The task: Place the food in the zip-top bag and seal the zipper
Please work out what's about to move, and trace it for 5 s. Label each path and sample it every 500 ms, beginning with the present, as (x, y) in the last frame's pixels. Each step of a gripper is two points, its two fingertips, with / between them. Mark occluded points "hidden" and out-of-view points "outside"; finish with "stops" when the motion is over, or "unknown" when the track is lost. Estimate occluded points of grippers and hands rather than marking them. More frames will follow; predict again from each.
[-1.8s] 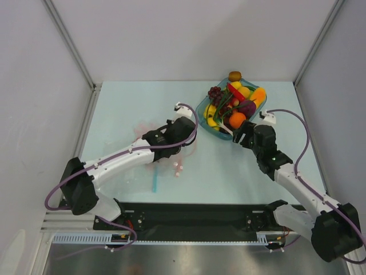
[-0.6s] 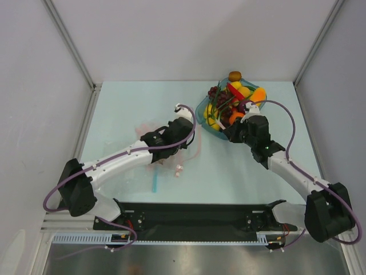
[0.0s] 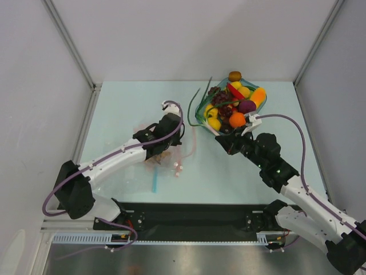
green onion: (208, 110) (194, 121) (185, 130) (182, 136) (180, 140) (181, 141) (181, 141) (177, 141) hidden hidden (170, 143)
robot's left gripper: (176, 136)/(176, 136) (170, 133)/(170, 133) (174, 134)/(174, 134) (191, 141)/(191, 141) (194, 141)/(194, 141) (195, 142)/(195, 142) (199, 143)/(199, 143) (199, 142)/(199, 142) (197, 141)/(197, 141) (186, 135)/(186, 135) (175, 133)/(175, 133)
robot's right gripper: (218, 136)/(218, 136) (200, 150)/(201, 150) (194, 154)/(194, 154) (194, 154)/(194, 154) (197, 153)/(197, 153) (198, 155)/(199, 155) (193, 158)/(193, 158) (187, 158)/(187, 158) (184, 161)/(186, 161) (188, 151)/(196, 150) (206, 137)/(216, 136)

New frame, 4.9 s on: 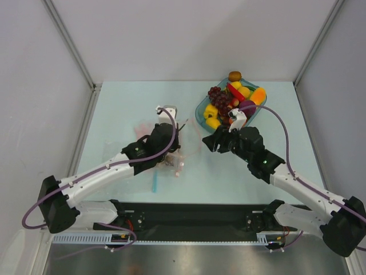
green onion: (170, 143) (168, 142) (168, 142) (168, 142) (168, 142) (168, 142) (171, 146) (174, 150) (172, 153) stops
orange: (237, 120) (237, 120) (237, 120) hidden (233, 120) (217, 131) (201, 143) (193, 148) (186, 150) (177, 150) (175, 150)
robot's left gripper: (176, 133)/(176, 133) (173, 134)/(173, 134) (172, 134)/(172, 134) (174, 134)/(174, 134) (174, 135)/(174, 135) (174, 135)/(174, 135) (178, 137)/(178, 137) (186, 141)/(186, 141) (183, 140)/(183, 140) (179, 137)/(179, 137) (176, 136)/(176, 136)
robot's right gripper: (203, 139)/(212, 137) (222, 126)/(241, 128) (231, 118)/(250, 122) (230, 117)/(247, 121) (231, 115)/(246, 119) (212, 136)/(225, 134) (198, 145)/(209, 137) (191, 151)/(201, 142) (180, 153)/(192, 145) (192, 142)/(207, 134) (220, 126)/(239, 128)

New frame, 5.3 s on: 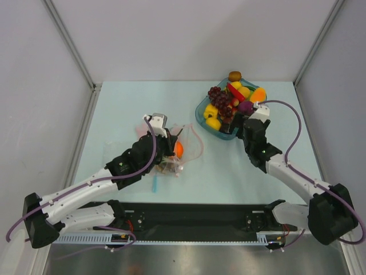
green onion: (170, 152) (170, 152) (170, 152) (170, 152) (170, 152) (173, 153) (177, 156) (178, 156) hidden hidden hidden
orange: (175, 150) (175, 150) (176, 151) (176, 151) (176, 151) (180, 153) (186, 156) hidden hidden (198, 149) (200, 150)
purple onion: (246, 108) hidden hidden hidden (224, 123) (207, 141) (197, 152) (190, 158) (189, 162) (194, 162) (199, 164)
clear zip-top bag with pink zipper: (174, 149) (174, 149) (174, 149) (174, 149) (174, 149) (177, 152) (180, 154) (184, 155) (190, 154) (196, 151) (199, 152)
robot's left gripper: (177, 136)/(177, 136) (177, 137)/(177, 137) (178, 137)/(178, 137) (178, 137)/(178, 137) (178, 137)/(178, 137) (181, 139)/(181, 139) (189, 145)/(189, 145) (191, 146)/(191, 146) (186, 143)/(186, 143) (180, 139)/(180, 139) (190, 142)/(190, 142)
robot's right gripper: (232, 122)/(251, 126) (234, 106)/(253, 110) (240, 107)/(258, 110) (242, 105)/(257, 108) (217, 118)/(232, 117) (195, 152)/(205, 142) (188, 159)/(197, 147) (178, 164)/(188, 153) (174, 166)/(186, 151) (181, 163)/(191, 150) (184, 158)/(195, 148)

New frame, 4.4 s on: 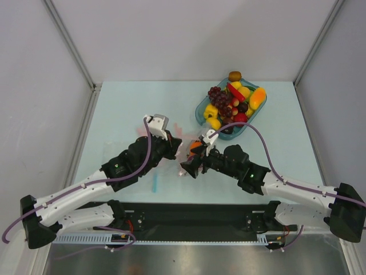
orange: (197, 149) (199, 150) (201, 151) (206, 153) (210, 155) hidden hidden hidden hidden hidden hidden
purple onion: (193, 162) (198, 164) (203, 166) hidden hidden hidden (222, 172) (212, 166) (204, 160) hidden hidden
clear zip-top bag with pink zipper: (195, 151) (199, 152) (202, 152) (207, 153) (211, 155) (216, 158) (219, 160) (213, 153) (207, 146) (203, 146) (199, 147)
robot's left gripper: (181, 139)/(181, 139) (188, 140)/(188, 140) (194, 144)/(194, 144) (193, 139)/(193, 139) (193, 138)/(193, 138) (202, 142)/(202, 142) (204, 142)/(204, 142) (201, 139)/(201, 139) (189, 125)/(189, 125) (184, 128)/(184, 128) (192, 134)/(192, 134)
robot's right gripper: (180, 163)/(191, 150) (183, 159)/(194, 148) (189, 153)/(195, 149) (189, 158)/(195, 151) (192, 164)/(194, 160) (194, 163)/(196, 159) (195, 158)/(197, 156) (188, 153)/(190, 152) (176, 143)/(179, 143) (175, 147)/(177, 147) (180, 177)/(181, 175)

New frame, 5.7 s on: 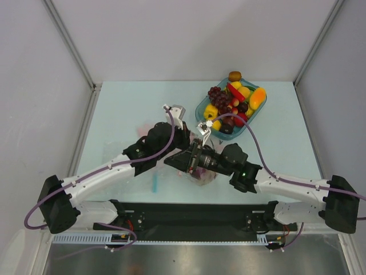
green onion: (206, 156) hidden hidden hidden (214, 152) (209, 148) (175, 137) (157, 136) (170, 146) stops
orange: hidden hidden hidden hidden (203, 154) (201, 151) (168, 137) (153, 132) (168, 141) hidden hidden
purple onion: (198, 171) (200, 170) (204, 164) (202, 161) hidden (194, 159) (166, 145) (153, 141) (169, 151) (172, 151) (174, 149)
clear zip-top bag with pink zipper: (203, 159) (204, 158) (205, 153) (204, 150) (201, 150) (198, 149) (169, 137) (156, 134) (171, 144) (173, 143) (174, 142)
clear bag with pink dots: (158, 150) (158, 150) (158, 150) (158, 150) (158, 150) (158, 150) (145, 143) (136, 138) stops
robot's left gripper: (194, 134)/(194, 134) (195, 135)/(195, 135) (199, 135)/(199, 135) (193, 131)/(193, 131) (183, 134)/(183, 134) (173, 135)/(173, 135) (154, 115)/(154, 115) (156, 121)/(156, 121) (175, 132)/(175, 132) stops
robot's right gripper: (164, 161)/(165, 160) (173, 145)/(174, 144) (173, 143)/(173, 140) (162, 134)/(163, 132) (154, 171)/(158, 169) (186, 172)/(195, 165) (207, 133)/(221, 130) (187, 144)/(195, 140) (190, 148)/(197, 145) (187, 150)/(195, 147) (188, 149)/(189, 149)

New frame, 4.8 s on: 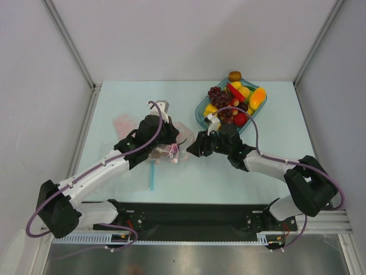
green onion: (171, 145) (173, 144) (181, 144) (182, 143) (180, 144) (180, 144) (181, 144) (179, 144) (179, 144) (180, 144) (168, 146)
orange: hidden hidden (180, 137) (182, 133) (178, 139) (179, 139) (179, 136) (176, 137) (176, 137) (178, 136) (169, 141)
purple onion: (172, 150) (177, 147) (185, 145) (187, 143) (183, 149) (184, 149) (188, 144) (184, 147) (184, 147) (187, 146) (176, 150)
clear zip-top bag with pink zipper: (173, 143) (176, 142) (182, 142) (182, 139) (180, 143) (180, 144) (182, 142) (179, 142) (179, 142) (180, 142) (169, 141)
robot's left gripper: (178, 131)/(178, 131) (177, 132)/(177, 132) (182, 138)/(182, 138) (178, 130)/(178, 130) (180, 130)/(180, 130) (182, 133)/(182, 133) (176, 131)/(176, 131) (176, 131)/(176, 131) (175, 131)/(175, 131) (176, 132)/(176, 132) (164, 129)/(164, 129)
robot's right gripper: (187, 149)/(192, 147) (194, 146)/(194, 146) (210, 147)/(210, 147) (207, 143)/(217, 141) (197, 146)/(209, 140) (201, 143)/(206, 141) (215, 138)/(217, 138) (207, 140)/(215, 139) (202, 146)/(202, 146) (208, 139)/(208, 139) (188, 141)/(188, 141)

